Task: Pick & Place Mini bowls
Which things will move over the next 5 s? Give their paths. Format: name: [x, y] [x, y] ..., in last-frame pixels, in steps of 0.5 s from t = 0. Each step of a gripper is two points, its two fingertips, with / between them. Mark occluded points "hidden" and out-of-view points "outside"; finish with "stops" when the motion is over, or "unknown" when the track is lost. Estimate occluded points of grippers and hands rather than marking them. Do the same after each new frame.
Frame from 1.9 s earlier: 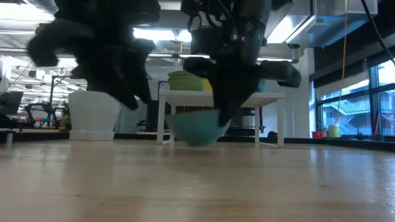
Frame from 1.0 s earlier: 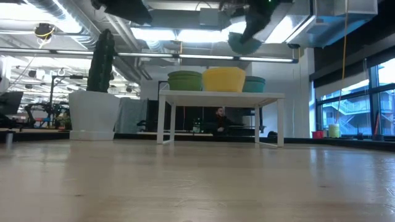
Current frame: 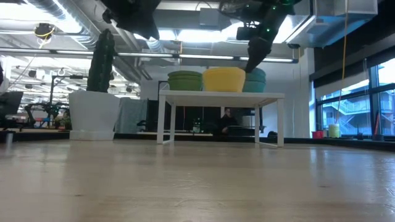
robot's left gripper: [151, 39]/[159, 39] [150, 42]/[158, 42] [148, 44]/[156, 45] [147, 46]/[156, 47] [147, 48]/[155, 50] [147, 49]/[155, 50] [144, 49]/[152, 51] [142, 52]/[148, 55] [139, 54]/[144, 57] [140, 54]/[144, 56] [169, 45]/[169, 44]
robot's right gripper: [245, 74]/[245, 74] [244, 67]/[245, 67] [243, 60]/[245, 62] [241, 75]/[244, 73] [243, 78]/[246, 77] [236, 77]/[240, 76] [241, 74]/[244, 72] [253, 70]/[256, 71] [262, 79]/[264, 79] [249, 36]/[250, 40] [259, 10]/[258, 10]

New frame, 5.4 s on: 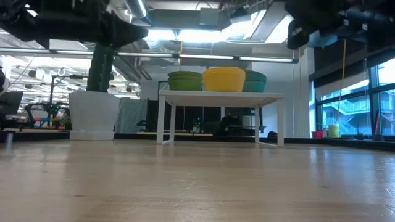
robot's left gripper: [150, 36]/[150, 34] [129, 32]/[129, 30] [125, 49]/[124, 48] [115, 47]/[114, 45] [110, 49]/[109, 48] [111, 54]/[110, 52] [110, 60]/[109, 58] stops
robot's right gripper: [286, 2]/[286, 2] [299, 17]/[299, 17] [307, 32]/[306, 32] [308, 40]/[308, 40] [308, 38]/[307, 38] [303, 40]/[303, 40] [312, 49]/[311, 50] [308, 52]/[307, 53] [310, 61]/[308, 62] stops

